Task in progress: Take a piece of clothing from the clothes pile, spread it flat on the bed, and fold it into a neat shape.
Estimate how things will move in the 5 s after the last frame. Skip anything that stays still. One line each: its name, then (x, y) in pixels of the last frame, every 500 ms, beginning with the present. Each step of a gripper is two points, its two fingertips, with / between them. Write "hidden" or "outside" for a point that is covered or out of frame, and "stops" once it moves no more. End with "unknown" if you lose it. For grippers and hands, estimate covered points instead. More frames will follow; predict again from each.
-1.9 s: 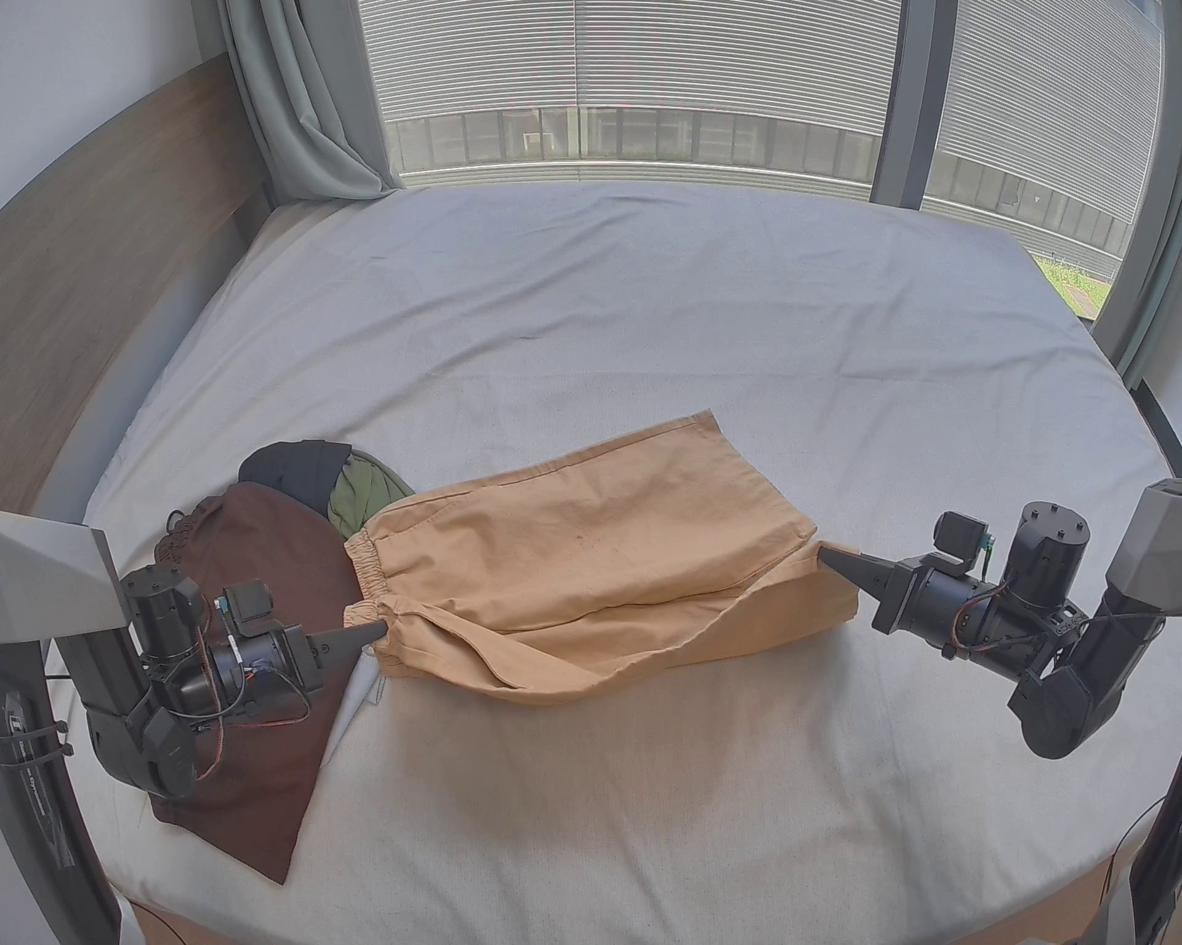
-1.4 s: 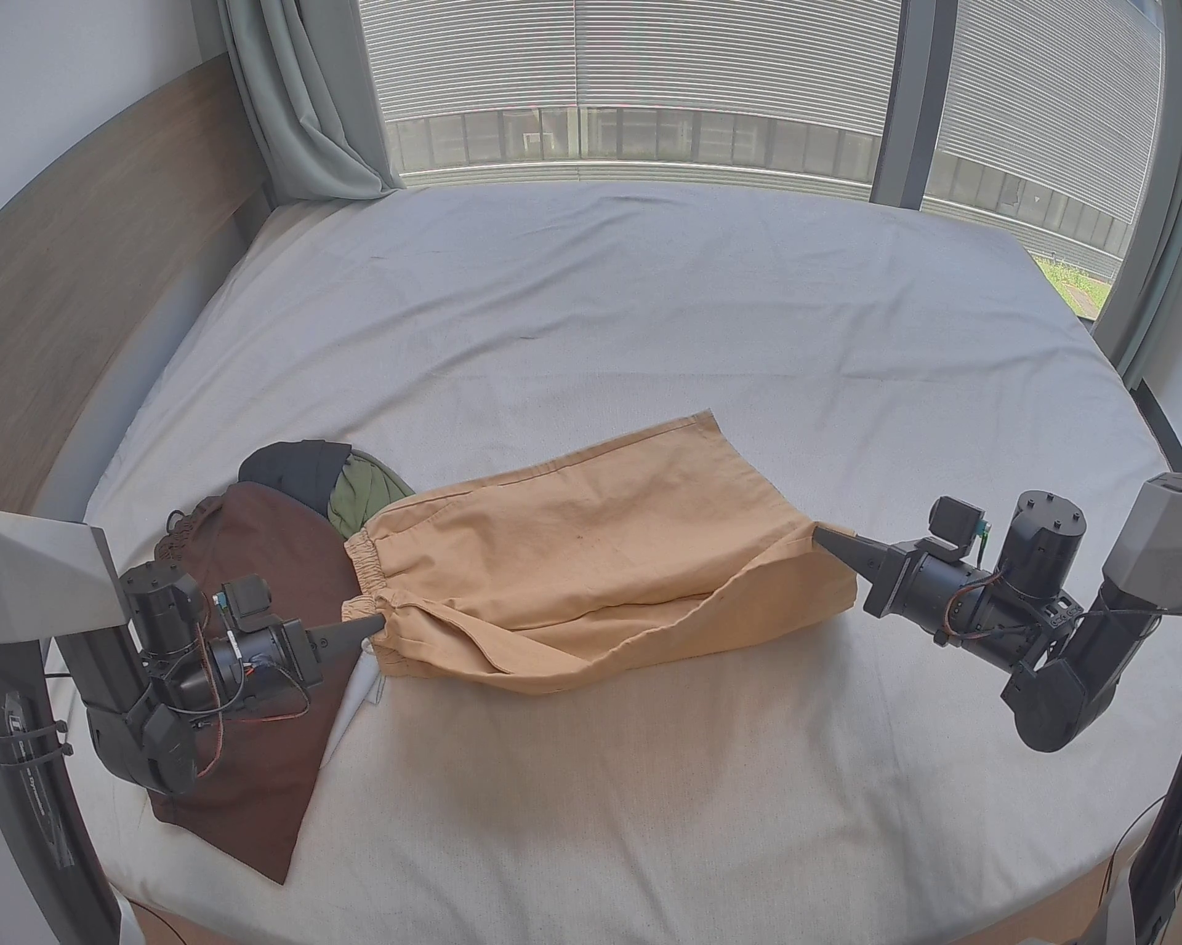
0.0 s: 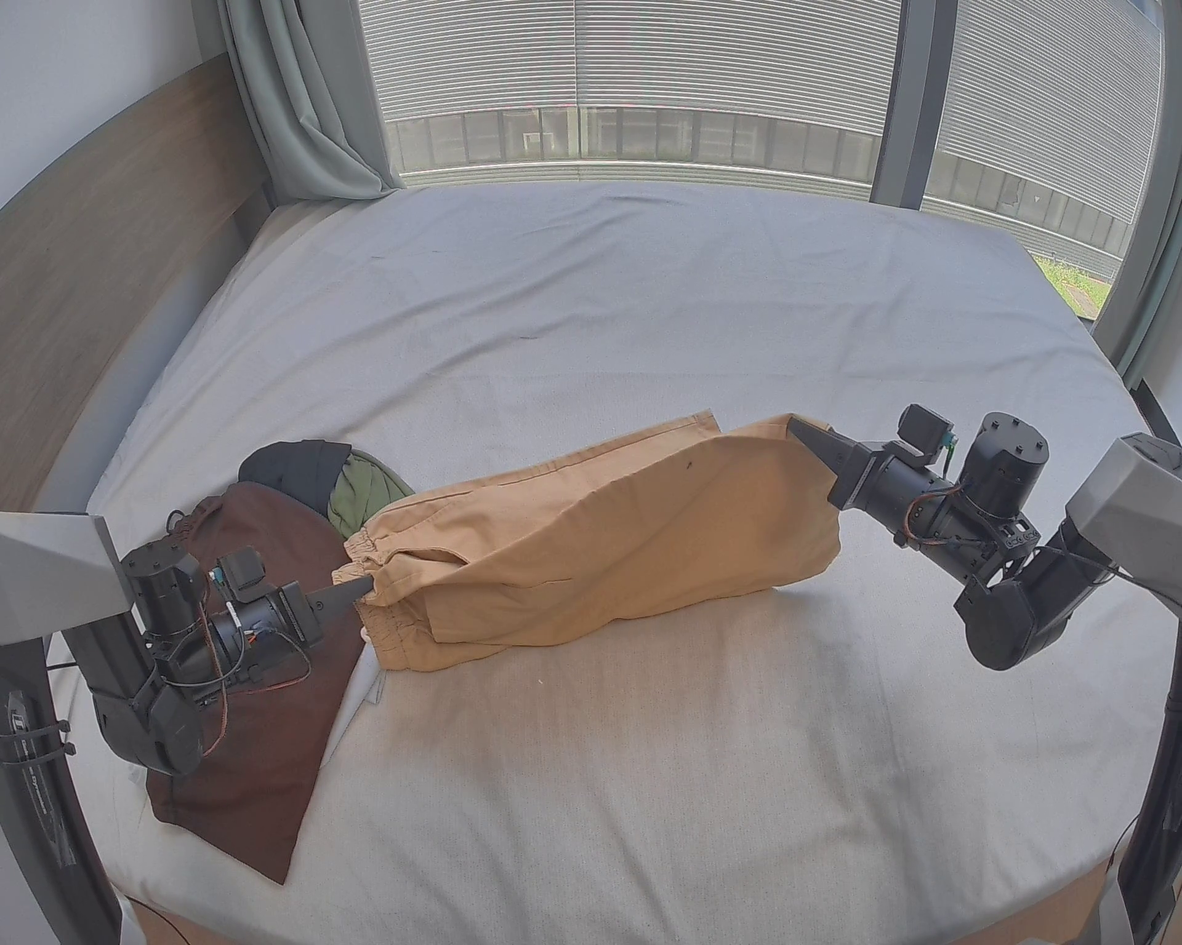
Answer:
tan shorts: (597, 541) (596, 529) (594, 520) (592, 518) (591, 519) (590, 521) (588, 523) stops
robot's left gripper: (368, 584)/(371, 583) (364, 563)/(367, 561) (361, 553)/(363, 551) (360, 550)/(363, 548) (360, 543)/(362, 540) (361, 546)/(364, 543) (346, 554)/(381, 526) (342, 548)/(377, 518) (343, 540)/(376, 508) (351, 542)/(385, 510) (358, 543)/(393, 512)
robot's right gripper: (793, 419)/(796, 419) (770, 400)/(772, 401) (755, 377)/(758, 377) (744, 367)/(747, 368) (735, 360)/(738, 361) (731, 375)/(734, 376) (723, 376)/(737, 378) (695, 369)/(748, 378) (701, 385)/(758, 400) (722, 440)/(780, 458) (743, 464)/(797, 486)

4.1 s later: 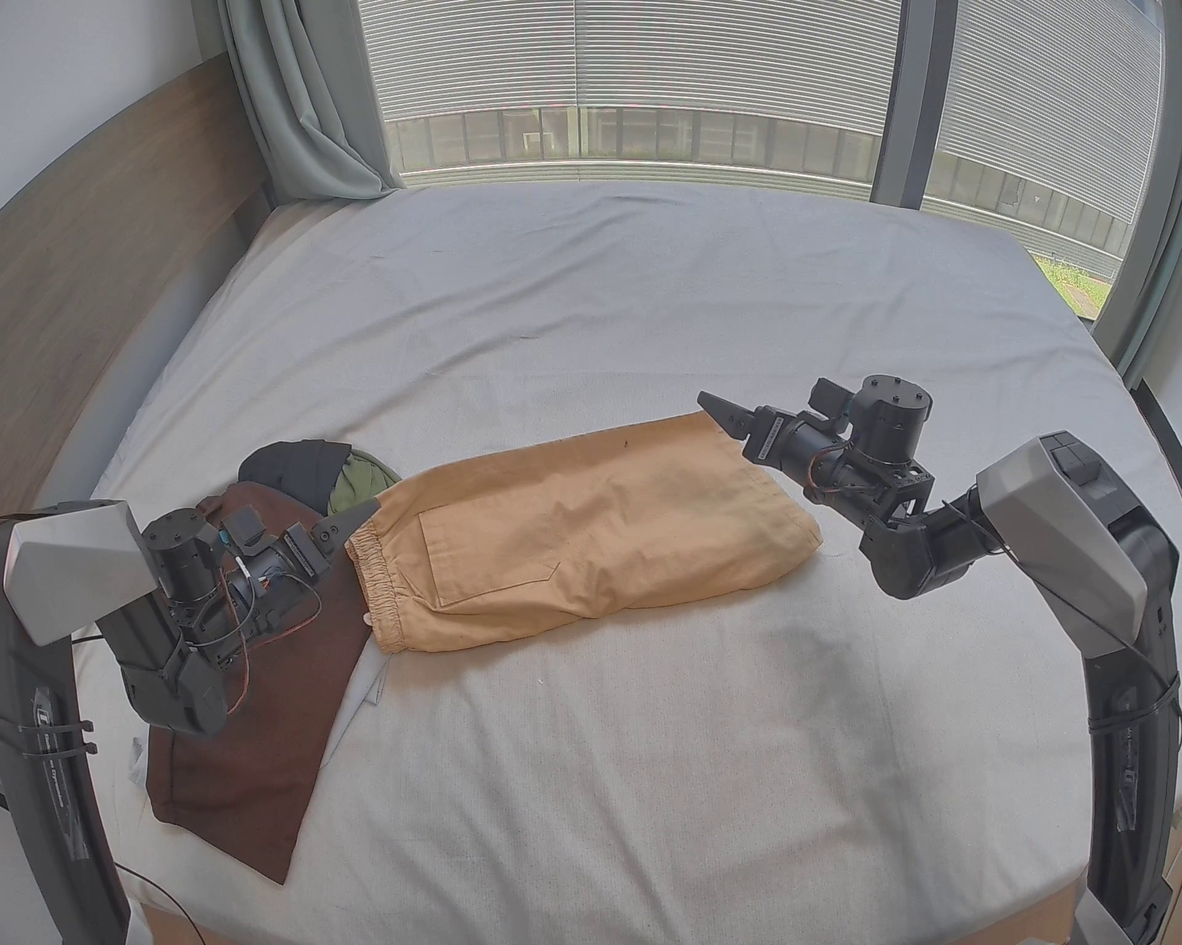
robot's left gripper: (344, 539)/(377, 507) (352, 542)/(386, 510) (361, 545)/(397, 516) (361, 560)/(406, 548) (363, 563)/(408, 551) (363, 561)/(407, 549) (363, 560)/(407, 548) (363, 560)/(408, 548) (364, 560)/(408, 548) (366, 562)/(410, 550) (374, 565)/(412, 555)
robot's right gripper: (704, 394)/(761, 410) (728, 448)/(785, 468) (744, 467)/(798, 488) (740, 493)/(794, 513) (729, 532)/(784, 549) (719, 558)/(774, 575) (710, 571)/(763, 588) (675, 561)/(725, 576) (659, 566)/(708, 579) (682, 573)/(687, 575) (695, 579)/(698, 580)

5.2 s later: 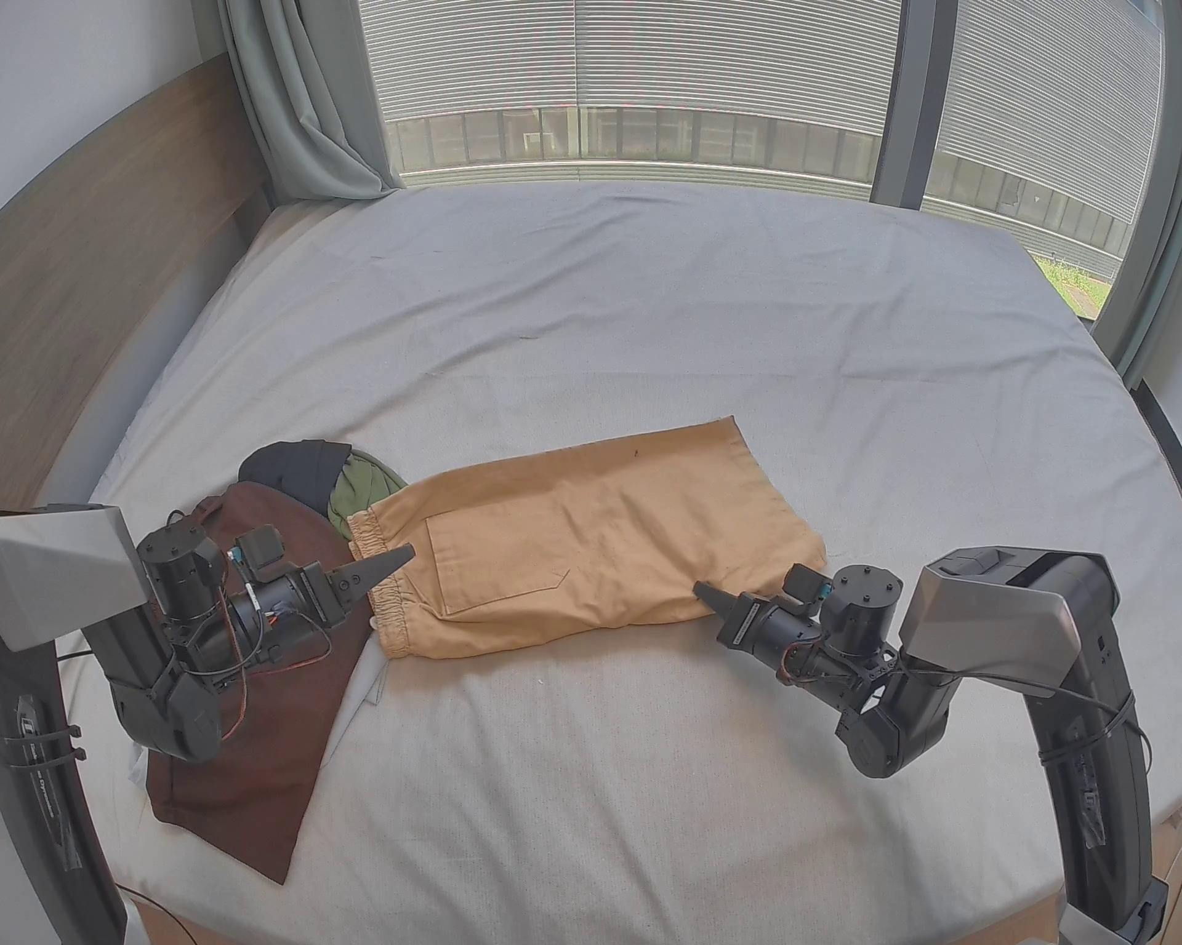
tan shorts: (589, 543) (617, 583) (645, 623) (660, 643) stops
robot's left gripper: (373, 565)/(410, 553) (372, 560)/(409, 549) (371, 553)/(408, 544) (371, 550)/(407, 542) (373, 553)/(409, 546) (371, 549)/(408, 545) (378, 567)/(407, 571) (377, 575)/(404, 579) (399, 619)/(426, 620) (427, 665)/(460, 661) (423, 678)/(456, 672)
robot's right gripper: (700, 583)/(703, 584) (722, 620)/(726, 621) (758, 682)/(761, 682) (777, 719)/(781, 719) (748, 731)/(807, 731) (732, 778)/(793, 767) (723, 722)/(783, 712) (732, 716)/(784, 690) (756, 688)/(807, 664) stops

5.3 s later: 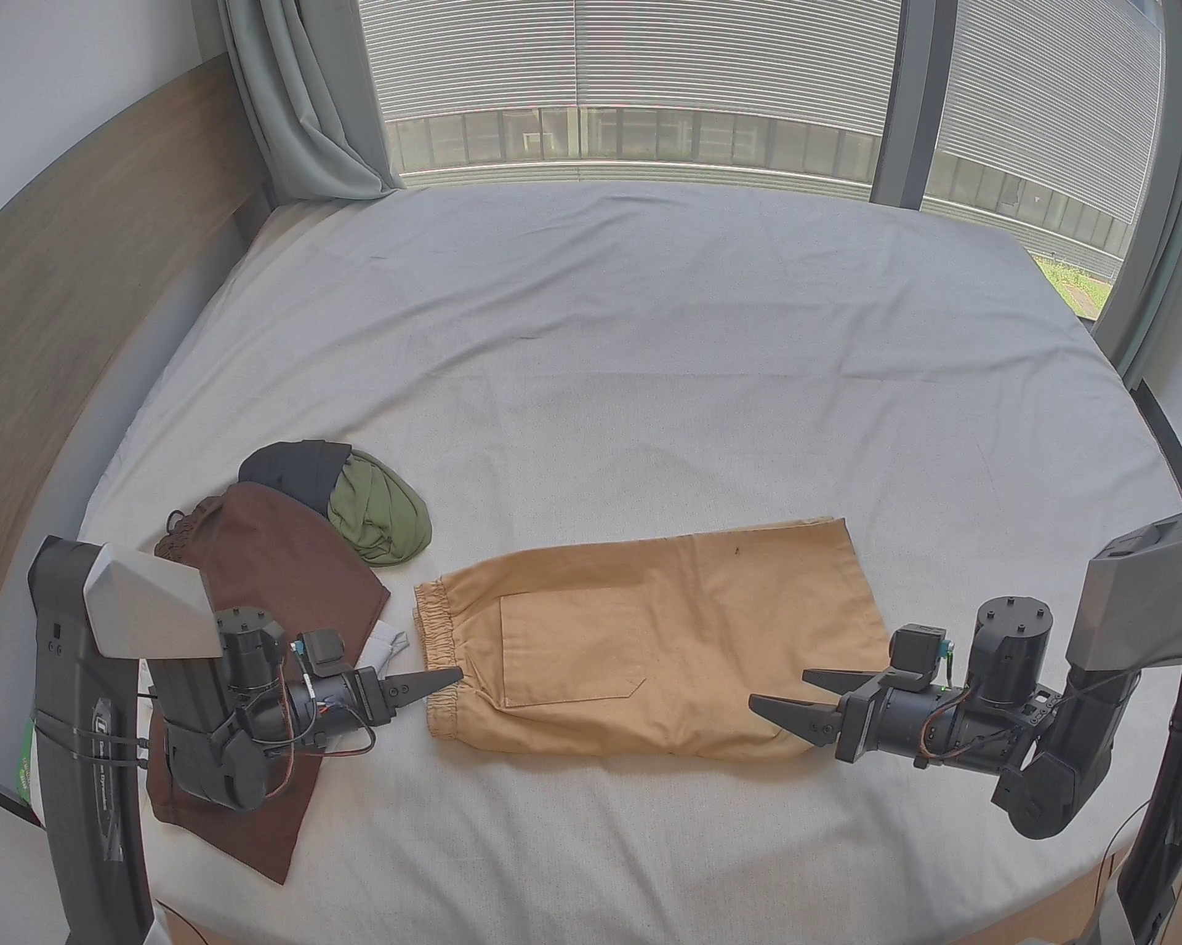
tan shorts: (661, 646) (661, 646) (661, 646) (661, 646) (661, 646) (656, 643) (642, 643) (616, 646) (586, 650) (559, 653) (560, 653)
robot's left gripper: (426, 680)/(461, 675) (450, 684)/(491, 677) (449, 681)/(493, 675) (452, 675)/(490, 669) (465, 668)/(471, 667) (459, 655)/(464, 654) (438, 645)/(443, 644) (412, 642)/(416, 641) (376, 633)/(379, 631) (347, 624)/(350, 623) (349, 621)/(352, 619)
robot's right gripper: (753, 696)/(805, 671) (752, 699)/(804, 674) (750, 703)/(803, 678) (750, 703)/(803, 678) (749, 708)/(802, 684) (748, 717)/(801, 691) stops

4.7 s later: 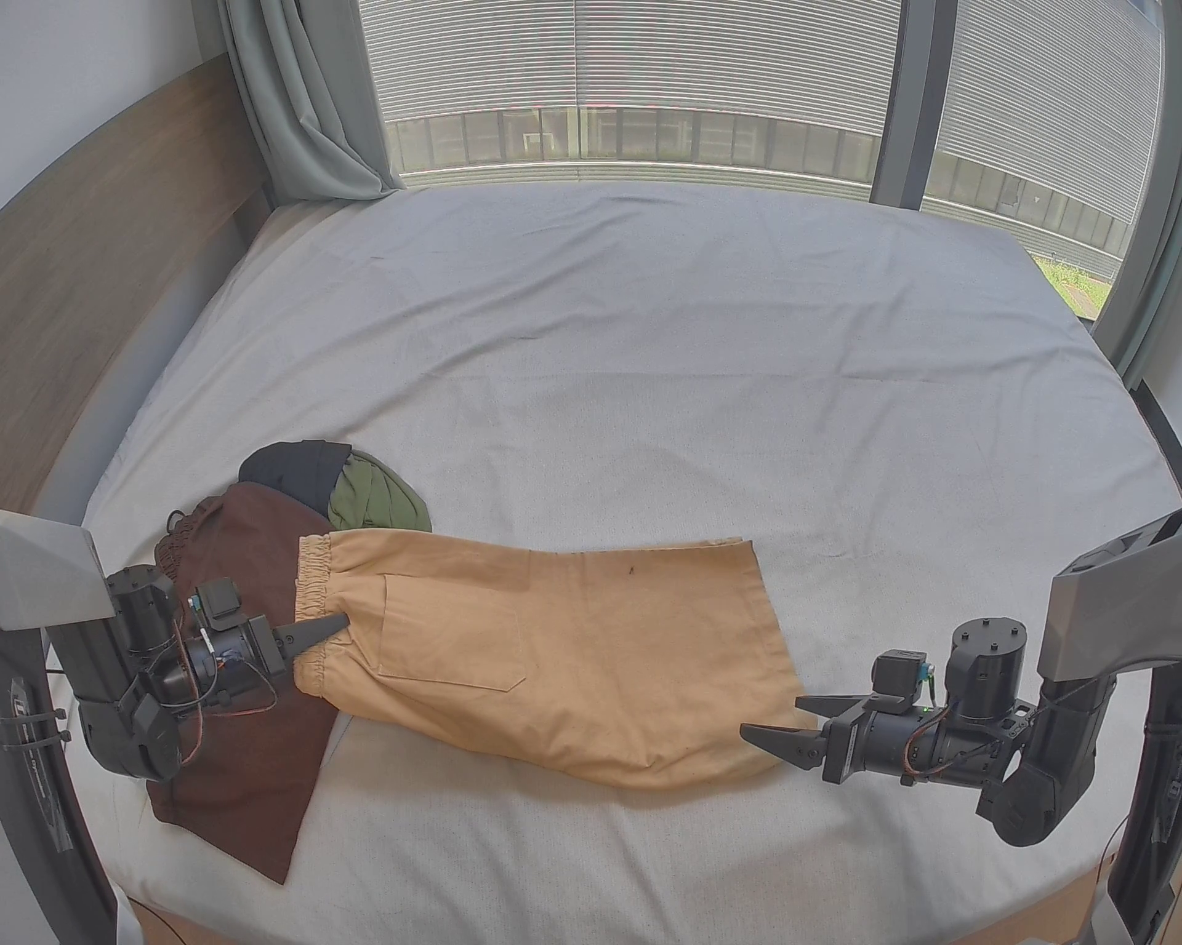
tan shorts: (554, 653) (565, 653) (577, 653) (592, 653) (614, 653) (635, 655) (652, 655) (665, 659) (668, 661) stops
robot's left gripper: (343, 622)/(346, 620) (362, 617)/(366, 616) (404, 623)/(408, 623) (441, 622)/(445, 621) (487, 621)/(491, 620) (546, 613)/(551, 612) (602, 613)/(607, 611) (651, 630)/(656, 628) (665, 648)/(670, 646) (647, 648)/(682, 636) (631, 643)/(675, 634)
robot's right gripper: (743, 725)/(798, 698) (743, 725)/(797, 698) (743, 728)/(798, 699) (744, 727)/(799, 698) (743, 725)/(798, 695) (746, 714)/(800, 682) (749, 699)/(803, 667) (752, 683)/(805, 652) stops

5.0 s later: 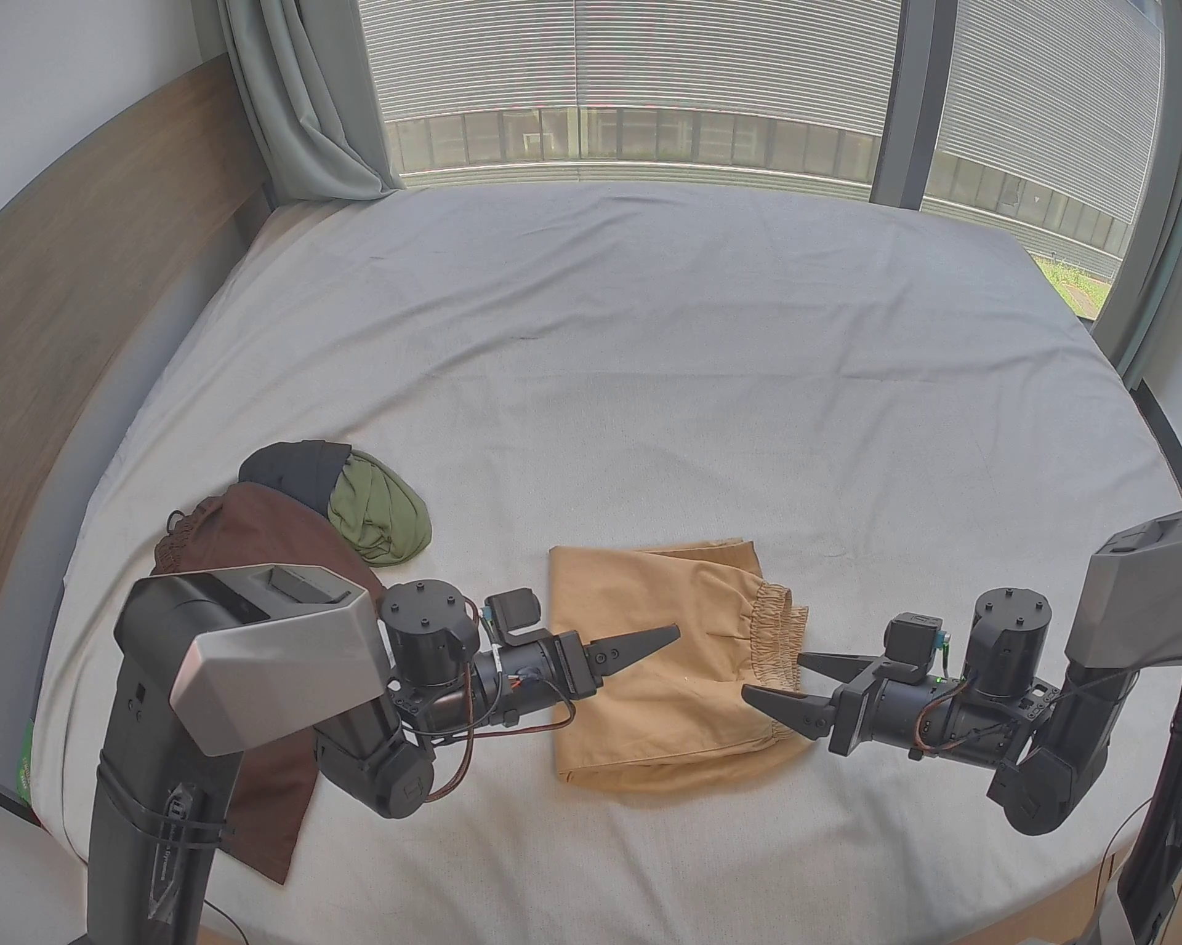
robot's left gripper: (631, 643)/(675, 634) (581, 640)/(627, 640) (494, 610)/(541, 612) (454, 616)/(500, 632) (432, 609)/(481, 635) (404, 593)/(459, 658) (389, 592)/(443, 670) (388, 593)/(441, 671) (387, 595)/(441, 672) stops
robot's right gripper: (745, 687)/(800, 655) (733, 710)/(788, 683) (725, 728)/(780, 704) (722, 746)/(777, 724) (720, 755)/(775, 733) (723, 749)/(778, 726) (727, 738)/(782, 712) (738, 729)/(797, 708) (753, 730)/(812, 713) (760, 733)/(818, 719) (724, 715)/(779, 715)

